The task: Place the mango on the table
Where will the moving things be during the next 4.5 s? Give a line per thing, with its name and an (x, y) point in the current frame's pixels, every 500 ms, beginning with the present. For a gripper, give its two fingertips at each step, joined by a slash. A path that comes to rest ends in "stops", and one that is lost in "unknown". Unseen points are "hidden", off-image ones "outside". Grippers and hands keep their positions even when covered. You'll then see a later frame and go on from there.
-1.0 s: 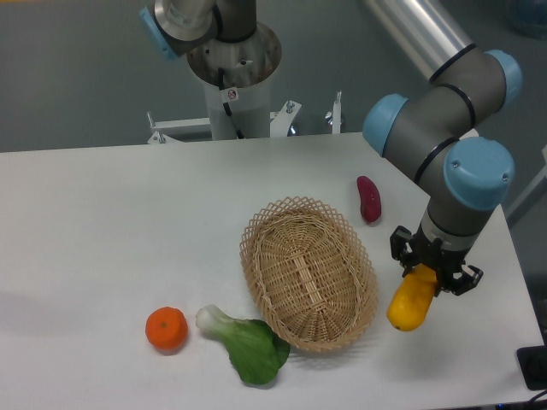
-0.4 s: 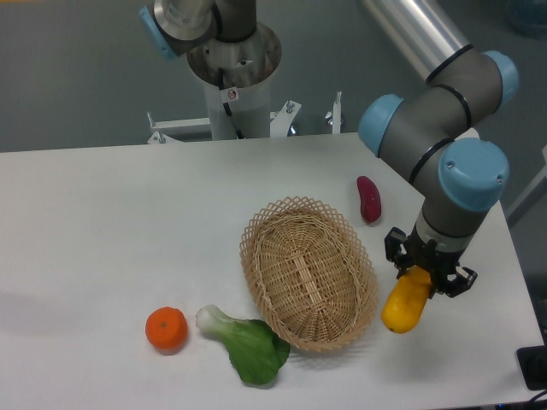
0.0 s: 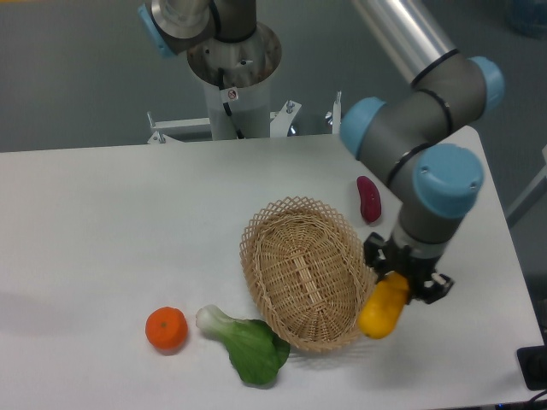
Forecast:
yellow mango: (384, 305) (281, 328) (162, 317) (138, 307) (114, 298) stops
gripper: (408, 297)/(389, 285) (311, 318)/(293, 303) (187, 314)/(175, 297) (128, 298)/(119, 282) (128, 306)/(114, 274) (133, 307)/(112, 271) (205, 319)/(173, 286) (305, 302)/(270, 266) (405, 275)/(368, 238) (451, 279)/(410, 244)

